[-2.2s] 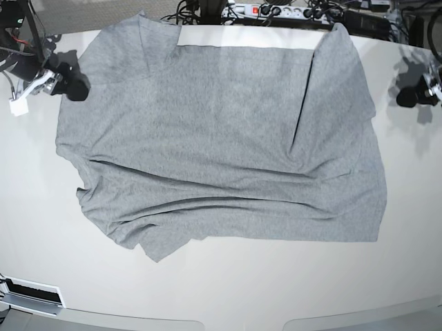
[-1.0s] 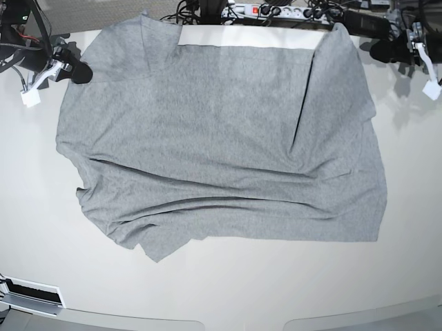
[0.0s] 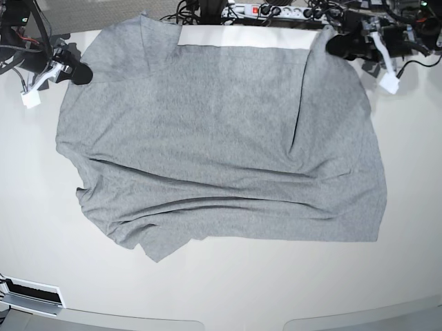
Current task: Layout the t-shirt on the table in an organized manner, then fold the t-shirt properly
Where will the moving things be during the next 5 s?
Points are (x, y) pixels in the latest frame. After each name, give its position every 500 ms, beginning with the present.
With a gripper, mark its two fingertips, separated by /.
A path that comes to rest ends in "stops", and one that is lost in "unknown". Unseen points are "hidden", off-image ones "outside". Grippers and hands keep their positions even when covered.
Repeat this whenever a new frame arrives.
grey t-shirt: (220, 141) (221, 143) (222, 144) (222, 138) (221, 133) (221, 133) (221, 134) (219, 139) (223, 134) (227, 123) (226, 126)
robot's left gripper: (341, 43)/(331, 40) (358, 72)/(357, 72) (385, 77)/(384, 76) (390, 80)/(386, 78) (363, 60)/(357, 58) (363, 45)/(351, 42) (330, 32)/(324, 29) (368, 84)/(367, 83) (399, 69)/(398, 68) (397, 26)/(396, 25) (396, 47)/(395, 47)
robot's right gripper: (90, 79)/(90, 79) (83, 77)/(82, 77) (72, 91)/(71, 91) (68, 86)/(68, 86) (69, 88)/(68, 88) (69, 89)/(69, 89) (70, 89)/(69, 89) (70, 88)/(69, 88) (70, 67)/(69, 67) (70, 51)/(69, 52) (73, 50)/(72, 51)

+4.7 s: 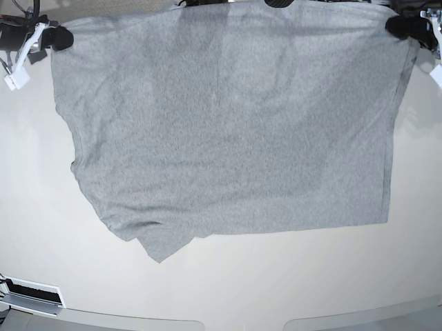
grey t-shirt: (227, 119) (225, 130) (225, 144) (226, 155) (228, 161) (228, 161) (228, 162) (229, 162) (230, 166) stops
robot's left gripper: (396, 27)/(395, 26) (397, 69)/(395, 68) (406, 89)/(405, 88) (410, 100)/(408, 99) (413, 130)/(405, 126) (408, 126)/(400, 123) (405, 121)/(397, 118) (405, 121)/(397, 118) (405, 121)/(397, 118) (404, 120)/(397, 116) (415, 125)/(401, 118)
robot's right gripper: (72, 44)/(71, 45) (71, 71)/(70, 72) (65, 104)/(64, 104) (66, 113)/(65, 114) (72, 132)/(52, 139) (105, 92)/(87, 94) (143, 81)/(125, 85) (147, 94)/(145, 94) (144, 174)/(143, 175) (123, 194)/(103, 193) (165, 185)/(149, 194)

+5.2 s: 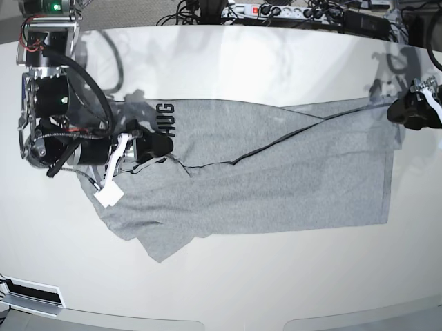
robot's left gripper: (412, 120)/(396, 113) (397, 128)/(380, 116) (388, 135)/(387, 135) (395, 128)/(387, 122) (394, 134)/(389, 130) (395, 135)/(381, 125) (385, 131)/(380, 128) (383, 132)/(383, 132) (377, 130)/(374, 128) (394, 147)/(394, 146) (377, 123)/(364, 113)
robot's right gripper: (170, 148)/(155, 157) (173, 122)/(158, 130) stops

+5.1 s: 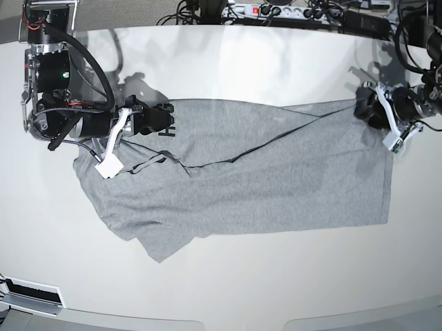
grey t-shirt: (231, 168) (231, 168) (231, 168) (231, 168) (231, 168) (231, 168) (231, 167) (231, 161) (232, 153) (231, 131) (230, 112)
robot's left gripper: (376, 122)/(365, 114) (379, 140)/(379, 140) (389, 175)/(388, 175) (394, 191)/(381, 184) (379, 182)/(379, 181) (368, 122)/(368, 121) (364, 141)/(364, 141) (356, 121)/(355, 121) (364, 97)/(364, 96) (362, 57)/(361, 56) (370, 61)/(370, 61)
robot's right gripper: (169, 122)/(160, 127) (169, 122)/(160, 127) (169, 121)/(160, 127) (169, 122)/(160, 127) (144, 149)/(143, 149) (145, 148)/(144, 148) (137, 147)/(136, 148) (144, 129)/(143, 129) (134, 94)/(133, 95) (130, 60)/(130, 61) (122, 55)/(122, 55)

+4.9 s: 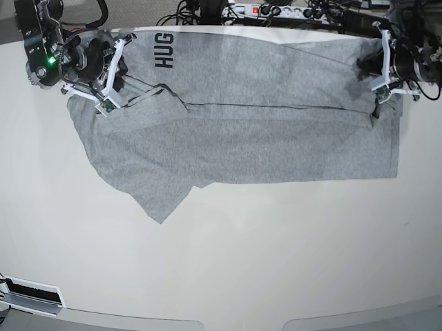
grey t-shirt: (230, 112) (227, 108) (225, 104) stops
robot's left gripper: (371, 63)/(371, 63) (367, 61)/(367, 61) (360, 78)/(360, 78) (416, 159)/(416, 159) (418, 164)/(405, 168) (374, 172)/(367, 174) (376, 169)/(375, 169) (371, 169)/(370, 169) stops
robot's right gripper: (123, 56)/(122, 56) (122, 46)/(122, 47) (114, 76)/(113, 77) (115, 104)/(115, 105) (125, 105)/(107, 118) (121, 113)/(102, 126) (94, 166)/(69, 175) (109, 166)/(89, 168) (109, 173)/(94, 172) (120, 163)/(107, 163) (124, 165)/(115, 164)

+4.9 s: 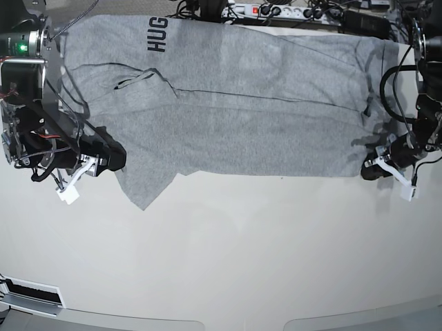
grey t-shirt: (223, 102) (222, 106) (218, 140) (217, 128) (216, 121) (217, 117) (217, 115) stops
robot's left gripper: (369, 169)/(368, 169) (369, 172)/(368, 172) (376, 204)/(374, 204) (387, 183)/(387, 184) (388, 172)/(388, 172) (391, 163)/(390, 163) (391, 137)/(384, 142) (389, 135)/(382, 141) (389, 136)/(382, 142) (390, 139)/(383, 146) (388, 140)/(381, 146)
robot's right gripper: (127, 162)/(115, 160) (108, 185)/(107, 185) (97, 210)/(96, 210) (91, 180)/(90, 181) (92, 168)/(91, 169) (81, 162)/(80, 163) (82, 141)/(66, 152) (117, 173)/(98, 181) (139, 168)/(120, 172) (139, 182)/(120, 186) (142, 189)/(141, 189)

